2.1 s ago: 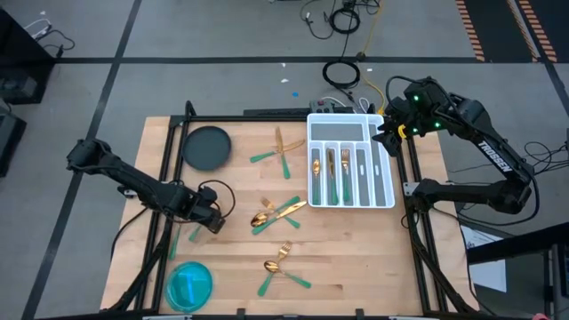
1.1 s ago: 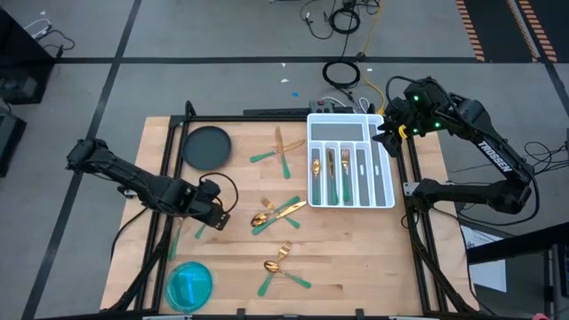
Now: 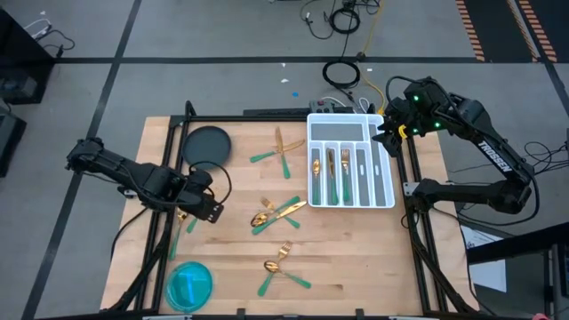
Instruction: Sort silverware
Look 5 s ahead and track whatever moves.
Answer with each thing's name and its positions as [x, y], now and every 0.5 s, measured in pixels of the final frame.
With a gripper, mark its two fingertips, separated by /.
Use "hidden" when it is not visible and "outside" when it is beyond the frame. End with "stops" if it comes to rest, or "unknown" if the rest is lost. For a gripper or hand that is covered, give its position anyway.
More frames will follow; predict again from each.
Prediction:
green-handled gold fork: [201, 210] [208, 202] [236, 192] [259, 181] [272, 174] [277, 170] [281, 166] [280, 174] [276, 190] [271, 207] [273, 206]
robot's left gripper: [209, 202]/[209, 202] [215, 195]/[215, 195] [242, 184]/[242, 184] [262, 178]/[263, 178] [281, 169]/[281, 169] [298, 164]/[298, 165] [298, 160]/[298, 161] [283, 163]/[282, 163] [277, 187]/[276, 187] [279, 206]/[279, 206] [282, 201]/[282, 201]
robot's right gripper: [372, 138]/[377, 130] [372, 138]/[377, 130] [372, 138]/[377, 130] [372, 138]/[377, 129] [372, 138]/[377, 129] [373, 139]/[377, 130] [373, 140]/[378, 131] [374, 140]/[378, 131] [368, 144]/[371, 135] [364, 145]/[365, 135] [341, 155]/[338, 144]

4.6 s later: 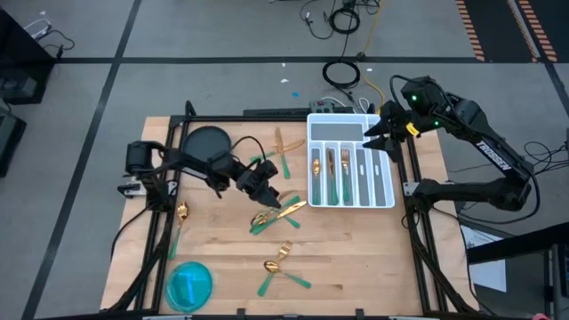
green-handled gold fork: [270, 210] [273, 205] [276, 201] [276, 201] [277, 200] [277, 197] [278, 196] [279, 196] [280, 196] [281, 196] [287, 199]
robot's left gripper: [280, 208]/[280, 208] [282, 201]/[282, 201] [284, 199]/[284, 199] [284, 198]/[284, 198] [286, 198]/[285, 198] [287, 194]/[287, 194] [287, 194]/[287, 194] [288, 193]/[287, 193] [289, 192]/[287, 192] stops
robot's right gripper: [362, 146]/[363, 136] [337, 158]/[332, 147] [320, 178]/[315, 167] [302, 182]/[296, 171] [300, 185]/[294, 173] [294, 185]/[288, 174] [292, 183]/[289, 176] [290, 178]/[290, 178] [290, 178]/[290, 178] [290, 178]/[290, 178] [295, 177]/[295, 177]

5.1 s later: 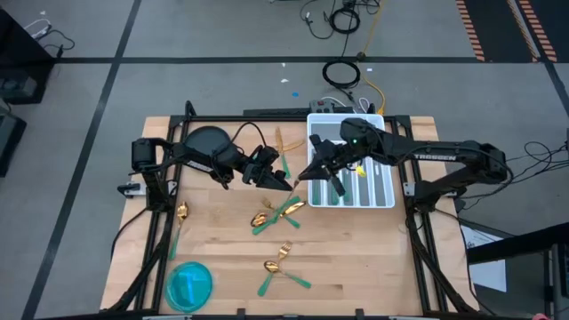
green-handled gold fork: [288, 199] [300, 204] [308, 206] [323, 212] [340, 207] [351, 200] [354, 187] [357, 175] [355, 174] [350, 174] [347, 174]
robot's right gripper: [299, 178]/[299, 178] [312, 182]/[312, 182] [319, 183]/[319, 183] [332, 189]/[332, 189] [352, 187]/[352, 187] [356, 185]/[356, 185] [358, 170]/[358, 170] [357, 160]/[357, 160] [354, 156]/[354, 156] [351, 159]/[351, 159] [345, 156]/[345, 156]

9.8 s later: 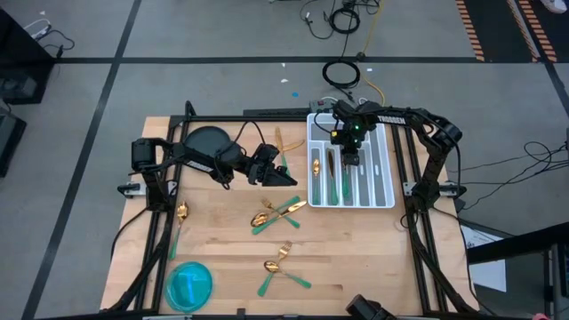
robot's left gripper: [298, 185]/[291, 186] [298, 185]/[291, 186] [300, 183]/[298, 183] [293, 166]/[296, 166] [264, 123]/[274, 125] [276, 137]/[285, 136] [277, 156]/[287, 156] [279, 154]/[288, 153] [279, 159]/[288, 158] stops
robot's right gripper: [345, 159]/[345, 154] [348, 156]/[348, 150] [348, 134]/[349, 127] [371, 123]/[374, 115] [376, 129]/[379, 121] [376, 129]/[379, 121] [376, 130]/[380, 122] [377, 132]/[381, 124] stops

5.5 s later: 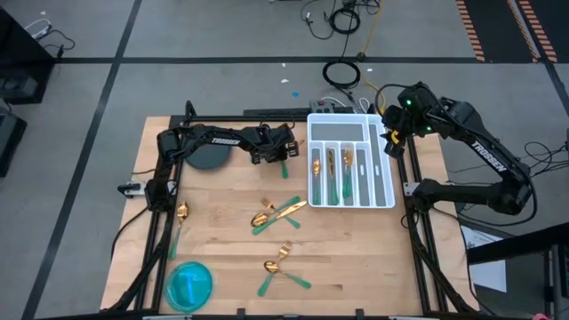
green-handled gold knife: [282, 153] [286, 156] [286, 158] [285, 158] [284, 158] [284, 159] [284, 159] [286, 161] [284, 165] [280, 171] [278, 174]
robot's left gripper: [281, 161]/[283, 160] [285, 166]/[286, 166] [278, 160]/[278, 160] [287, 156]/[291, 157] [284, 156]/[288, 157] [285, 160]/[289, 162] [283, 156]/[288, 157] [285, 164]/[289, 165] [281, 166]/[285, 167] [278, 177]/[282, 178] [275, 179]/[279, 182]
robot's right gripper: [380, 136]/[384, 128] [379, 137]/[382, 129] [377, 136]/[381, 128] [376, 138]/[379, 128] [375, 139]/[380, 126] [372, 146]/[376, 132] [371, 147]/[376, 133] stops

